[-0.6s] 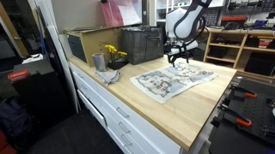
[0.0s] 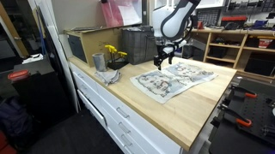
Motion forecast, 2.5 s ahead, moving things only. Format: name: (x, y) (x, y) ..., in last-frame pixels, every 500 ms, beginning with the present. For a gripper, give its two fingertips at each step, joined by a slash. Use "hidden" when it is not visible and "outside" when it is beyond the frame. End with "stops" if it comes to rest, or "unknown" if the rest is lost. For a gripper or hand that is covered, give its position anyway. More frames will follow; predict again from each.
gripper: (169, 64)/(160, 70) (170, 62)/(164, 66) (171, 61)/(165, 66) (173, 53)/(167, 58) (182, 37)/(176, 40) (192, 25)/(186, 26)

